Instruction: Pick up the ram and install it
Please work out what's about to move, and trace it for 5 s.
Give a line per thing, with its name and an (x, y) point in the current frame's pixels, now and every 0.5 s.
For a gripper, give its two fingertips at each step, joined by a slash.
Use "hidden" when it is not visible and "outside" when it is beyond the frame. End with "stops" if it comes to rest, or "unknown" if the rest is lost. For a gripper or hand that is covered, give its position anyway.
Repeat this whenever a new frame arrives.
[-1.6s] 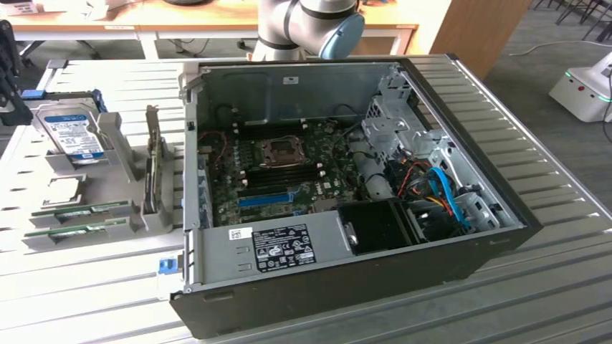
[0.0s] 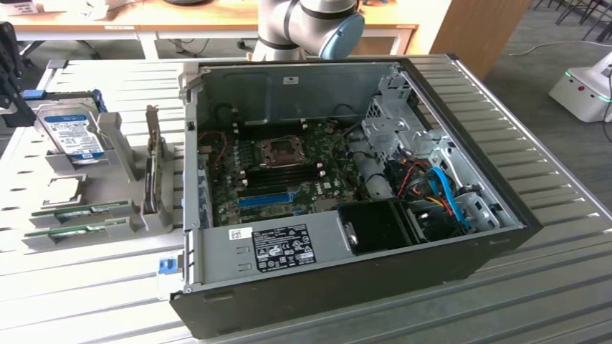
black two-finger gripper: (20, 125)/(25, 115) (20, 125)/(25, 115) (20, 126)/(25, 115) (21, 128)/(26, 117) (22, 130)/(27, 119) (23, 132)/(28, 121) (25, 136)/(31, 125) (29, 142)/(34, 130) (33, 147)/(38, 136) (37, 153)/(42, 141) (41, 157)/(46, 146)

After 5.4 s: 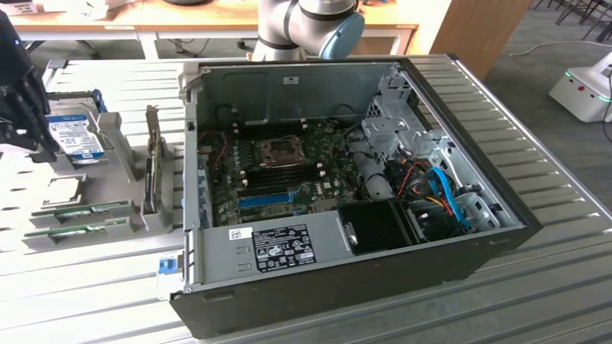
black two-finger gripper: (44, 161)/(49, 149) (48, 166)/(53, 154) (51, 170)/(56, 158) (55, 175)/(59, 162) (58, 179)/(61, 166) (61, 183)/(64, 170) (64, 186)/(68, 174) (68, 192)/(71, 179) (69, 195)/(73, 183) stops

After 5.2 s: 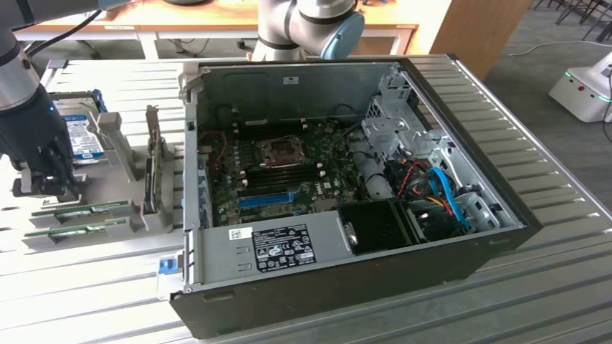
black two-finger gripper: (69, 201)/(72, 188) (67, 203)/(71, 191) (66, 206)/(70, 194) (65, 209)/(69, 197) (66, 211)/(70, 199) (67, 213)/(71, 200) (68, 214)/(71, 202) (69, 216)/(72, 204) (70, 218)/(73, 205) stops

